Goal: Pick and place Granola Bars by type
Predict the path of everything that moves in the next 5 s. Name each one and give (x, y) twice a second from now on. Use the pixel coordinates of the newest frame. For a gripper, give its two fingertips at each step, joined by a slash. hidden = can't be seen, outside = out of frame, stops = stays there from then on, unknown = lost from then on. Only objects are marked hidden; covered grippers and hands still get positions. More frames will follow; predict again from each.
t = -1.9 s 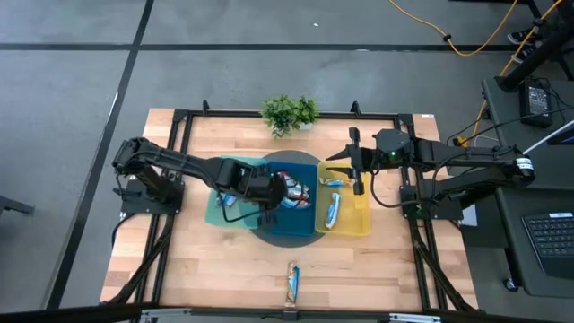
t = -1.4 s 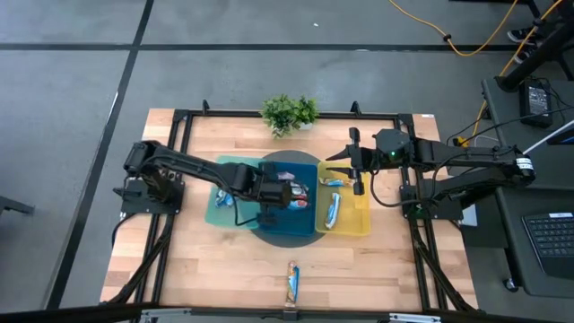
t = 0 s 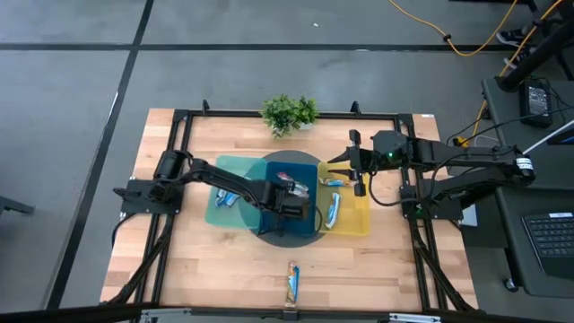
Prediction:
robot's left gripper: (288, 210)/(288, 212) (289, 209)/(287, 216) (290, 202)/(287, 216) (288, 192)/(288, 205) (283, 183)/(285, 195) (266, 174)/(267, 182) (226, 151)/(226, 151) (224, 159)/(224, 159) (225, 166)/(225, 166) (230, 172)/(230, 172) (230, 170)/(230, 170)
robot's right gripper: (329, 171)/(328, 164) (329, 171)/(328, 164) (329, 172)/(329, 164) (331, 173)/(330, 166) (332, 189)/(330, 181) (332, 190)/(331, 182) (333, 196)/(332, 188) stops

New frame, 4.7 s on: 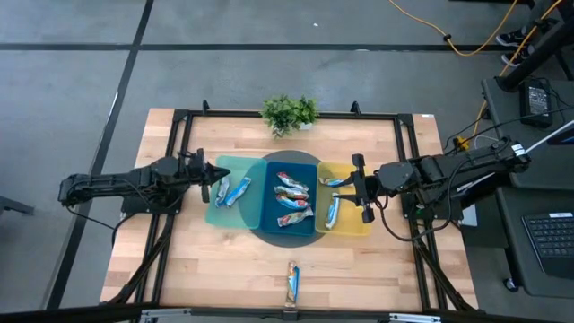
blue and gold granola bar: (292, 284) (292, 284) (292, 284) (292, 284) (292, 284) (292, 284) (292, 284) (295, 285) (284, 264) (266, 232) (285, 205)
robot's right gripper: (334, 196)/(333, 188) (334, 196)/(333, 188) (334, 196)/(333, 189) (327, 235)/(323, 228) (314, 257)/(299, 247) (305, 271)/(289, 267) (304, 275)/(288, 272) (302, 271)/(295, 268) (290, 253)/(287, 251) (276, 222)/(275, 219) (296, 205)/(295, 202)

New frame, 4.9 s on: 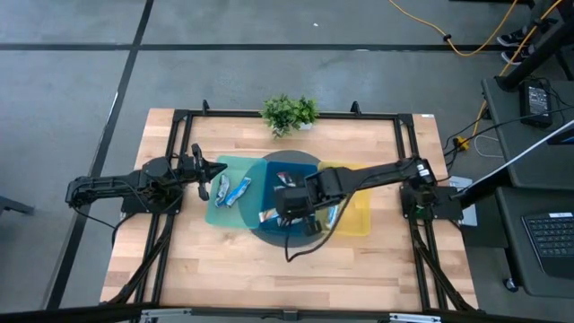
blue and gold granola bar: (277, 212) (317, 180) (350, 154) (355, 158) (353, 177) (343, 187) (342, 190) stops
robot's right gripper: (294, 207)/(293, 204) (325, 187)/(325, 184) (366, 160)/(367, 158) (373, 163)/(374, 161) (364, 183)/(364, 181) (354, 190)/(355, 189) (353, 191)/(354, 190) (349, 196)/(350, 194) (346, 201)/(350, 194) (325, 187)/(324, 181) (357, 155)/(357, 155)

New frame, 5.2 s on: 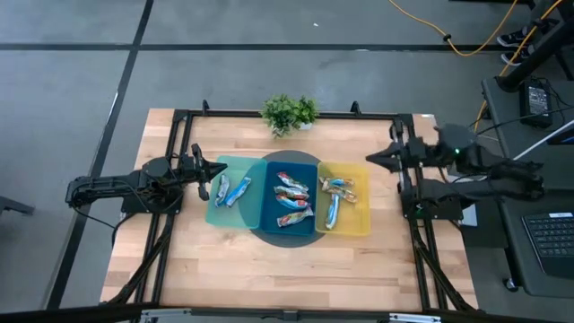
robot's left gripper: (228, 166)/(228, 166) (228, 166)/(228, 166) (228, 166)/(228, 166) (227, 166)/(228, 166) (227, 166)/(228, 166) (227, 166)/(228, 166) (227, 166)/(228, 166) (228, 169)/(228, 169) (229, 177)/(229, 178) stops
robot's right gripper: (366, 158)/(366, 158) (397, 164)/(397, 164) (381, 177)/(381, 177) (366, 188)/(366, 188) (359, 185)/(359, 185) stops

